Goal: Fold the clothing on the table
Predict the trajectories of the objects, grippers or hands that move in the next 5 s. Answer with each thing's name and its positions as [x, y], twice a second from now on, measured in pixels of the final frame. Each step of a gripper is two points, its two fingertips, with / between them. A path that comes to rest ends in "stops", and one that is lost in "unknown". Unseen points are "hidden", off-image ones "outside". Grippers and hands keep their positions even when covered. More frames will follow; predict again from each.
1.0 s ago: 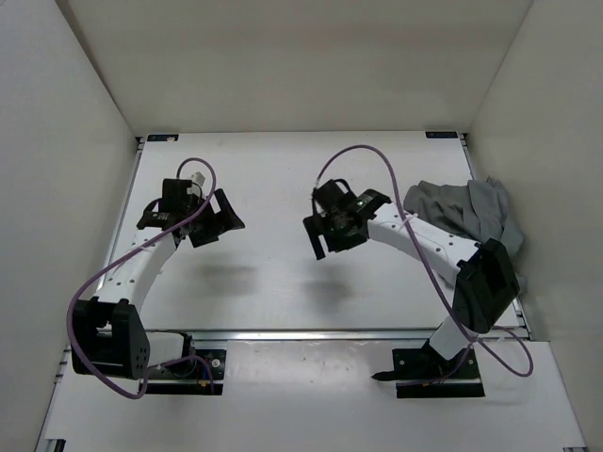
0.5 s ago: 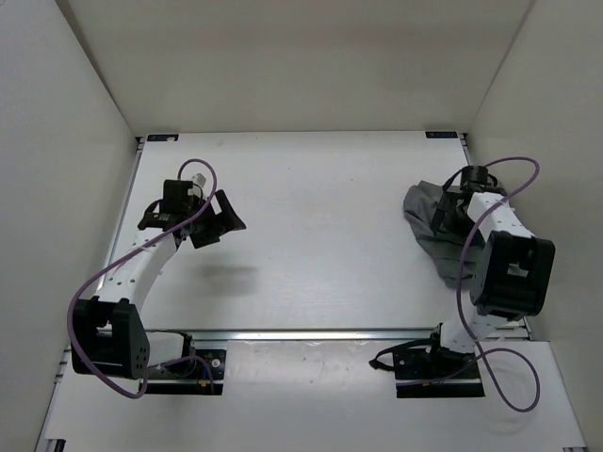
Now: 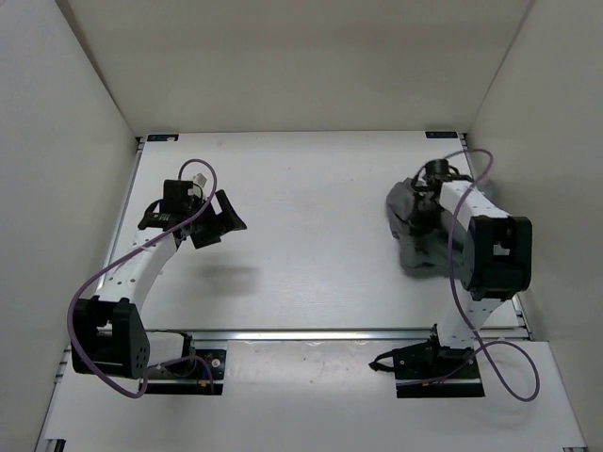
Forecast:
gray pleated skirt: [440, 226] [315, 158] [329, 248] [328, 249] [328, 238] [329, 226] [328, 209] [315, 188] [305, 222] [304, 219] [308, 188]
left gripper: [247, 227]/[222, 190] [249, 214]/[246, 212] [261, 225]/[259, 223] [266, 260]/[278, 255] [271, 241]/[279, 236] [275, 218]/[280, 213] [275, 194]/[277, 190] [249, 197]/[251, 194] [249, 263]/[251, 259] [247, 261]/[250, 257] [244, 210]/[245, 206]
right gripper: [415, 232]/[418, 234] [383, 176]/[385, 180] [383, 258]/[402, 267] [326, 293]/[347, 293] [343, 272]/[358, 272] [367, 246]/[375, 248] [386, 216]/[388, 219] [375, 201]/[381, 205] [355, 275]/[375, 281] [350, 270]/[370, 277] [362, 206]/[371, 211]

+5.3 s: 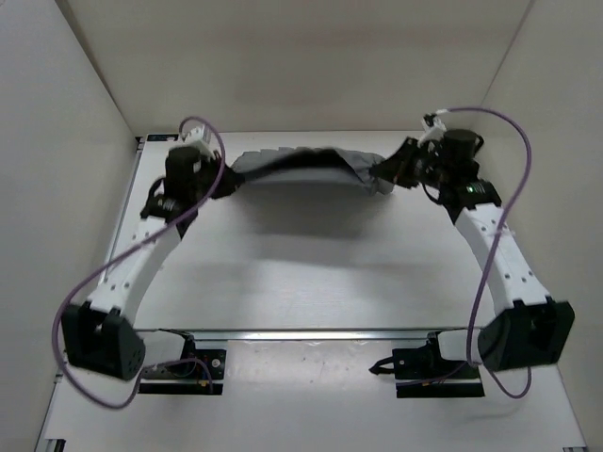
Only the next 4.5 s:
gray pleated skirt: [311, 169] [311, 201] [312, 232] [310, 226] [310, 218] [330, 220] [339, 225] [323, 232] [318, 233] [318, 233]
left gripper: [242, 181]/[243, 177] [246, 219]/[248, 215] [251, 257]/[252, 253] [249, 238]/[255, 232] [241, 237]/[255, 227] [258, 248]/[270, 241] [281, 246]/[285, 243] [284, 246]/[287, 243] [260, 228]/[260, 225] [239, 214]/[238, 211]
right gripper: [369, 169]/[371, 173] [372, 216]/[375, 220] [375, 263]/[378, 266] [378, 232]/[388, 240] [374, 215]/[391, 227] [394, 224]/[404, 231] [386, 233]/[389, 235] [328, 249]/[331, 250] [306, 240]/[325, 240] [304, 229]/[334, 228]

